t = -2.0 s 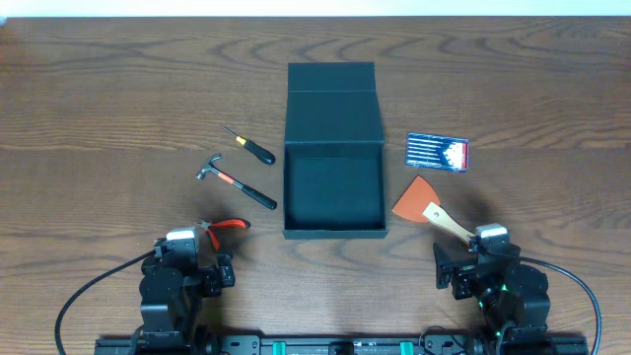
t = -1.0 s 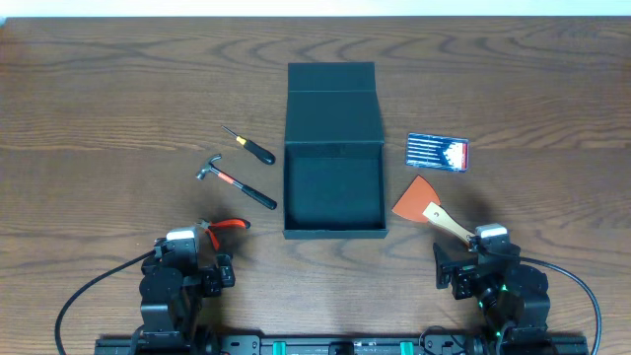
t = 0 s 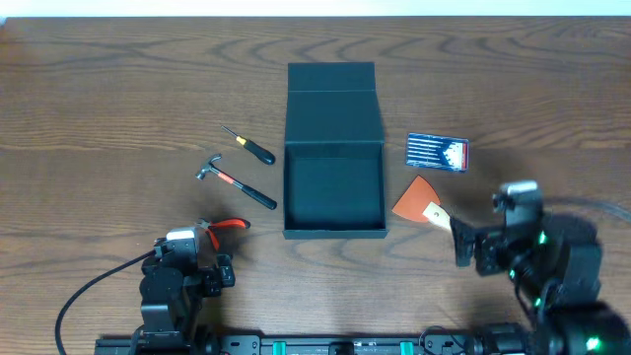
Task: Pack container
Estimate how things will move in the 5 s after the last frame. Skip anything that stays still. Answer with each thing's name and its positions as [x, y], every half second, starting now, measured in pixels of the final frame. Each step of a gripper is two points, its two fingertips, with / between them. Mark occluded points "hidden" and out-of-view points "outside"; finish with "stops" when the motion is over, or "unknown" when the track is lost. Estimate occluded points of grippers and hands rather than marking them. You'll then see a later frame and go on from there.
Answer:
orange scraper with wooden handle: [431, 209] [431, 209] [431, 209] [431, 209] [431, 209] [434, 205] [433, 206] [438, 186] [421, 173] [362, 173] [341, 189]
robot's right gripper: [453, 220]/[508, 211] [444, 208]/[493, 194] [431, 208]/[473, 192] [425, 232]/[464, 215] [432, 229]/[458, 219] [438, 224]/[447, 220] [438, 229]/[447, 226] [444, 203]/[452, 201] [438, 188]/[445, 186] [371, 193]/[379, 188] [344, 206]/[350, 201]

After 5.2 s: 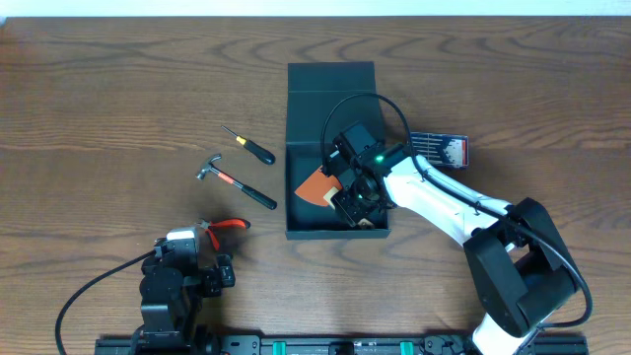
blue precision screwdriver pack: [438, 150] [438, 150] [438, 150] [438, 150] [437, 151] [435, 154] [428, 165] [419, 174] stops
robot's right gripper: [340, 216]/[356, 204] [330, 186]/[361, 162] [448, 97]/[448, 97] [456, 131]/[456, 131] [462, 127]/[462, 127] [455, 131]/[455, 131] [452, 159]/[452, 159] [439, 171]/[457, 168] [418, 179]/[452, 161] [409, 190]/[441, 169] [402, 188]/[437, 167]

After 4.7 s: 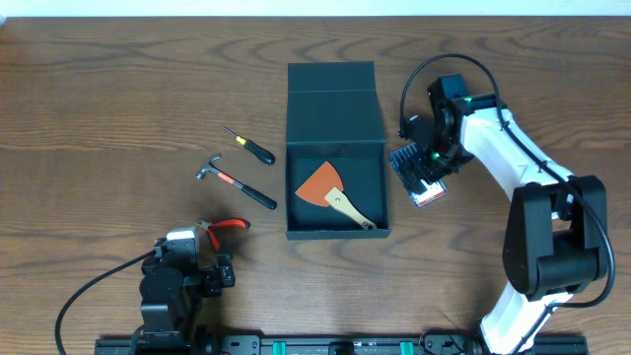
blue precision screwdriver pack: [418, 175] [418, 175] [417, 175] [416, 176] [418, 174] [421, 161] [417, 140] [373, 150] [344, 176] [342, 192] [342, 197]
robot's right gripper: [407, 188]/[441, 166] [403, 191]/[439, 171] [406, 189]/[437, 171] [406, 190]/[433, 175] [408, 190]/[434, 176] [410, 174]/[437, 159] [410, 148]/[438, 133] [359, 163]/[382, 139] [337, 187]/[355, 161] [337, 209]/[354, 184] [334, 212]/[354, 182]

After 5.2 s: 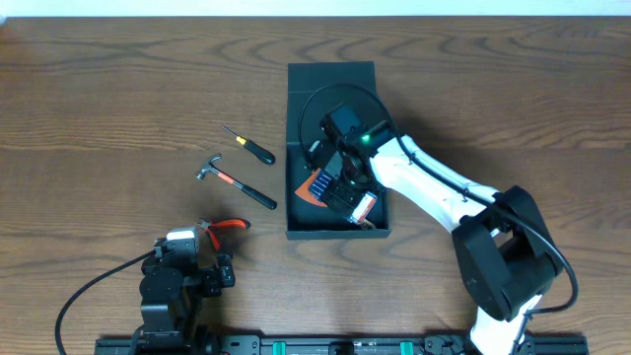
robot's left gripper: [172, 246]/[223, 244] [172, 246]/[223, 244] [172, 246]/[223, 244] [172, 246]/[223, 244] [172, 246]/[223, 244] [173, 245]/[224, 244] [159, 190]/[212, 173] [189, 226]/[226, 192] [203, 265]/[233, 227] [207, 266]/[236, 229] [213, 264]/[235, 235]
robot's right gripper: [332, 208]/[352, 178] [357, 168]/[397, 126] [428, 237]/[480, 202] [441, 268]/[494, 238] [442, 275]/[494, 247] stops

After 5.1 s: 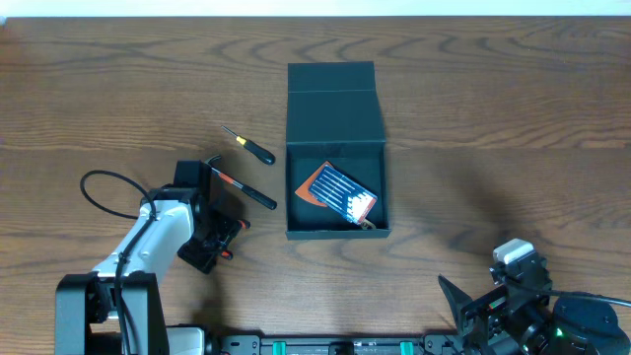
red-handled pliers: [222, 233] [220, 232] [217, 227] [216, 203] [272, 165] [321, 171] [332, 187] stops
robot's left gripper: [214, 261]/[234, 236] [221, 251]/[227, 243] [224, 246]/[224, 245] [223, 216]/[223, 216] [272, 173]/[272, 173] [335, 189]/[335, 188] [341, 210]/[344, 207] [326, 204]/[349, 180] [221, 193]/[247, 149] [212, 198]/[240, 159] [229, 207]/[256, 171]

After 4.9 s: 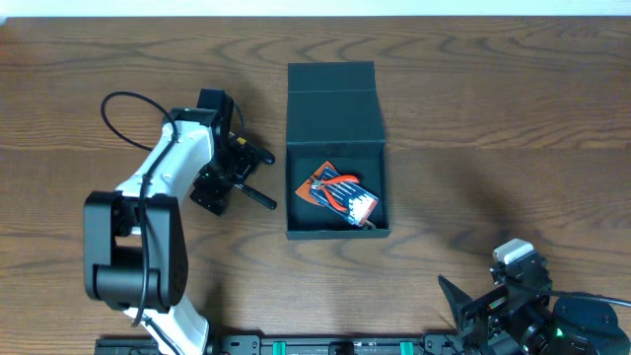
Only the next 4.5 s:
small claw hammer: [236, 183] [236, 183] [235, 184] [235, 186] [234, 187] [236, 184] [254, 176] [261, 207] stops
black and yellow screwdriver: [250, 146] [250, 146] [250, 146] [250, 146] [250, 146] [250, 146] [251, 143] [256, 128] stops
robot's left gripper: [226, 208]/[253, 172] [232, 209]/[257, 177] [240, 202]/[253, 185] [245, 197]/[250, 190] [246, 195]/[249, 192] [246, 189]/[247, 188] [254, 157]/[255, 156] [254, 160]/[269, 145] [241, 196]/[271, 176] [248, 207]/[273, 193]

